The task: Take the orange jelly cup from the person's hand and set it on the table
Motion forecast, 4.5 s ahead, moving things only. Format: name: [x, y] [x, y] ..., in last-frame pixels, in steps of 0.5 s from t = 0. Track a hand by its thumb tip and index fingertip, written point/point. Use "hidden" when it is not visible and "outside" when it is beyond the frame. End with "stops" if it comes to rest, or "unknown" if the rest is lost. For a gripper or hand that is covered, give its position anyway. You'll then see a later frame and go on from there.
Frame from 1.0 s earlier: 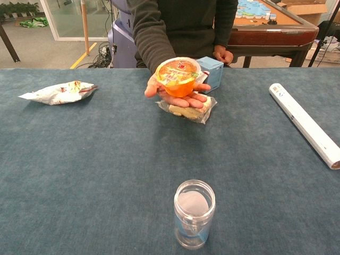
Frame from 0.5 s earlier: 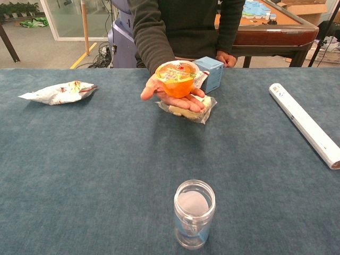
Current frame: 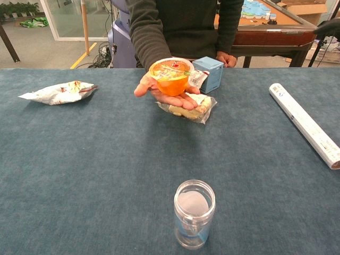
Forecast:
orange jelly cup: [172, 76] [172, 77] [173, 79] [168, 75] [175, 67] [241, 64] [268, 95] [262, 123] [265, 125] [265, 125]
white and black robot hand: [339, 81]/[314, 32] [250, 85]/[214, 37] [189, 89]/[158, 48] [171, 97]/[141, 59] [167, 81]/[152, 64] [233, 79]/[215, 62] [260, 109]/[242, 93] [258, 134]/[231, 105] [302, 108]/[271, 72] outside
human hand on the left: [136, 95]/[182, 105] [136, 96]/[182, 107] [135, 97]/[181, 110] [134, 98]/[177, 106] [135, 93]/[180, 99] [138, 92]/[184, 98] [140, 94]/[185, 100] [139, 95]/[184, 101] [138, 96]/[183, 102] [140, 98]/[185, 104]

